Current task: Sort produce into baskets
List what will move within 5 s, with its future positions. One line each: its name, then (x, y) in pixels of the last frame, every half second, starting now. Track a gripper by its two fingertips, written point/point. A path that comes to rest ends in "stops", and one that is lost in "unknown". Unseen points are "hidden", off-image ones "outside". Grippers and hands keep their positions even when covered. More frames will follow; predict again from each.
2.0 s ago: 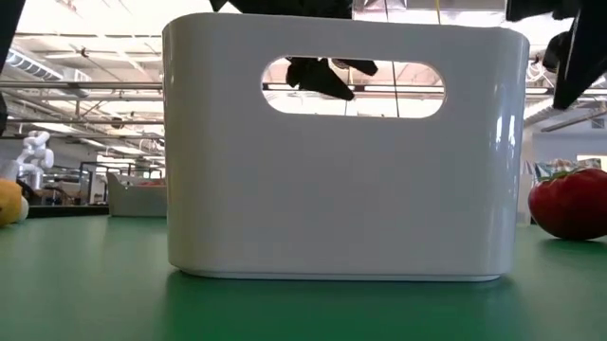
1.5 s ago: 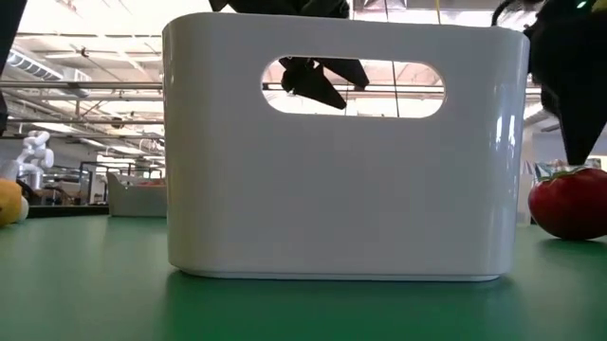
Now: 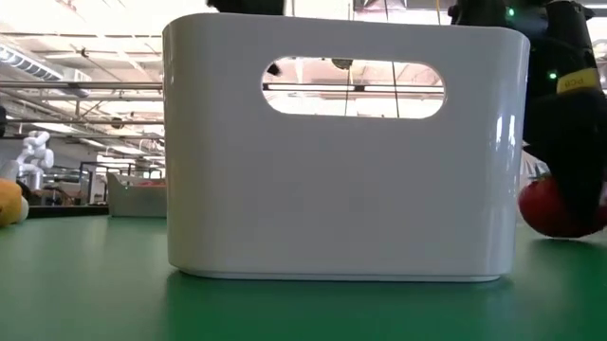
red tomato: (564, 204) (416, 115) (274, 97) hidden hidden hidden hidden hidden hidden hidden hidden
left gripper: (249, 95)/(278, 73) (196, 99)/(224, 87) (150, 131)/(175, 134) (113, 132)/(144, 137) (105, 127)/(138, 132) (111, 126)/(144, 129) (115, 126)/(147, 127) (133, 123)/(163, 119) (182, 116)/(204, 107) (220, 120)/(243, 110) (260, 133)/(285, 124)
right gripper: (586, 225)/(555, 194) (396, 127)/(410, 105) (263, 111)/(281, 93) (226, 147)/(245, 139) (223, 171)/(242, 165) (218, 176)/(247, 169) (216, 169)/(246, 163) (236, 122)/(254, 111) (327, 52)/(316, 27) (363, 17)/(356, 0) outside

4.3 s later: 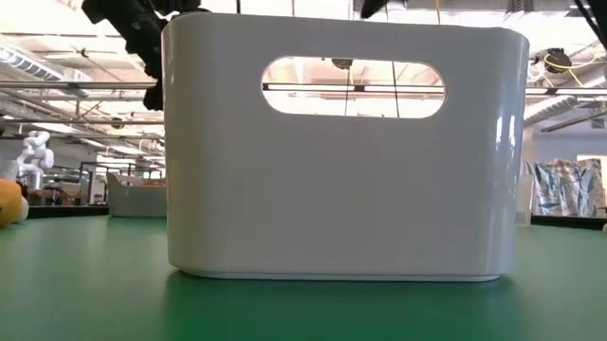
off-white garlic bulb: hidden hidden hidden hidden hidden hidden (343, 105) (342, 67) (343, 105) hidden hidden
left gripper: (201, 125)/(224, 114) (249, 114)/(272, 105) (278, 161)/(305, 153) (298, 196)/(326, 189) (309, 207)/(327, 203) (317, 199)/(326, 197) (335, 115)/(343, 112) (338, 52)/(346, 48) (338, 91)/(347, 85) (333, 168)/(362, 160) (278, 96)/(311, 85)
right gripper: (363, 17)/(356, 0) outside (493, 43)/(479, 33) (496, 57)/(482, 42) (499, 65)/(485, 46) (498, 64)/(484, 45) (494, 60)/(480, 42) (489, 56)/(475, 39) stops

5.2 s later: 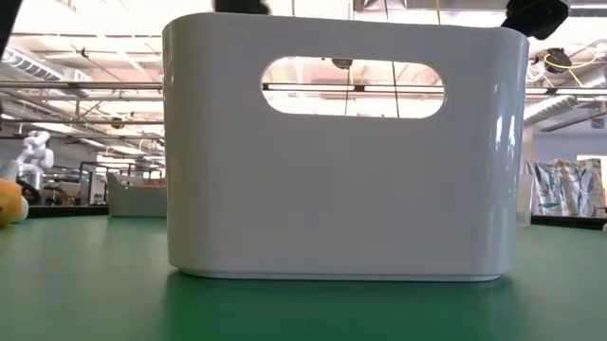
left gripper: (251, 52)/(285, 40) outside outside outside outside outside outside outside outside (336, 75)/(351, 21) (336, 73)/(353, 16)
right gripper: (491, 57)/(477, 40) (465, 52)/(451, 33) (455, 47)/(435, 7) (450, 44)/(432, 0) (447, 44)/(431, 1) (445, 44)/(428, 3) (442, 45)/(422, 7) (440, 45)/(420, 9) (441, 44)/(424, 4) (442, 44)/(428, 2) (442, 44)/(431, 3)

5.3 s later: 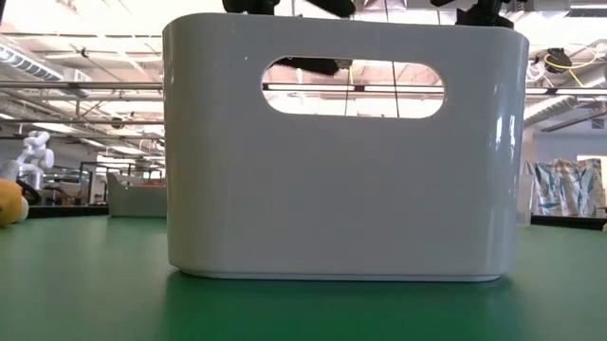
white garlic bulb: (9, 201) (9, 201) (9, 201) (9, 201) (9, 201) (9, 201) (64, 164) (270, 72) (336, 89) (335, 102) hidden
left gripper: (337, 72)/(354, 12) (131, 88)/(156, 71) (40, 141)/(57, 128) (11, 161)/(23, 160) (0, 171)/(8, 173) (5, 173)/(12, 172) (66, 134)/(72, 131) (232, 52)/(240, 47) (292, 68)/(300, 61) (290, 84)/(298, 76) (299, 84)/(316, 71)
right gripper: (442, 44)/(432, 3) (441, 43)/(439, 9) (432, 45)/(418, 20) (418, 41)/(396, 17) (411, 40)/(385, 17) (411, 40)/(384, 17) (411, 40)/(384, 17) (411, 38)/(383, 12) (417, 38)/(391, 0) (484, 43)/(487, 25) (502, 65)/(499, 39)

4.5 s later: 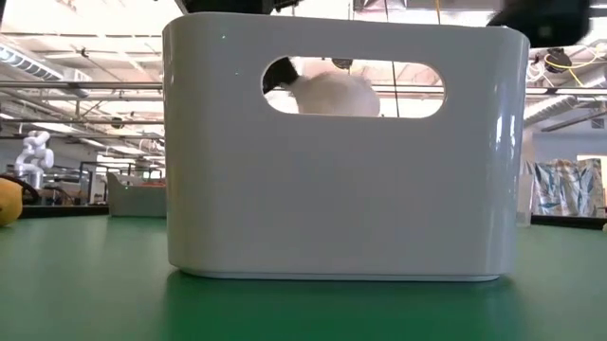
left gripper: (290, 84)/(298, 76) (299, 84)/(316, 71) (308, 84)/(334, 67) (308, 104)/(340, 88) (293, 156)/(326, 149) (286, 193)/(318, 190) (288, 205)/(318, 203) (292, 210)/(314, 208) (303, 150)/(318, 144) (312, 68)/(325, 55) (299, 60)/(315, 38)
right gripper: (484, 43)/(487, 25) (502, 65)/(499, 39) (520, 88)/(510, 53) (526, 102)/(511, 62) (515, 105)/(497, 62) (507, 108)/(488, 63) (507, 112)/(488, 65) (509, 115)/(490, 67) (511, 112)/(492, 65) (517, 106)/(498, 62) (534, 106)/(510, 65)

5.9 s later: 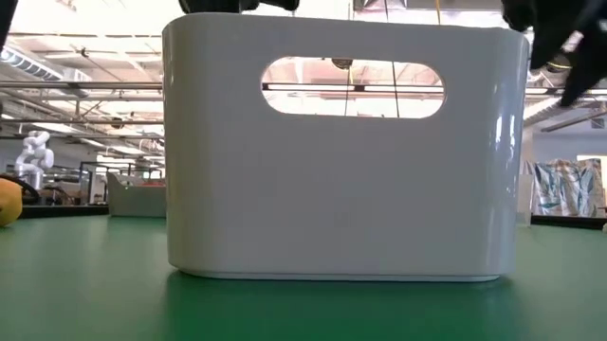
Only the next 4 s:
left gripper: (275, 47)/(296, 9) (281, 49)/(300, 29) (293, 49)/(313, 30) (301, 49)/(323, 30) (302, 49)/(323, 30) (297, 48)/(318, 29) outside outside (185, 57)/(213, 47)
right gripper: (563, 107)/(533, 69) (589, 143)/(586, 130) (605, 194)/(598, 181) (605, 216)/(586, 203) (605, 230)/(590, 224) (602, 231)/(595, 225) (548, 154)/(541, 148) (480, 59)/(473, 53) (417, 52)/(403, 47)

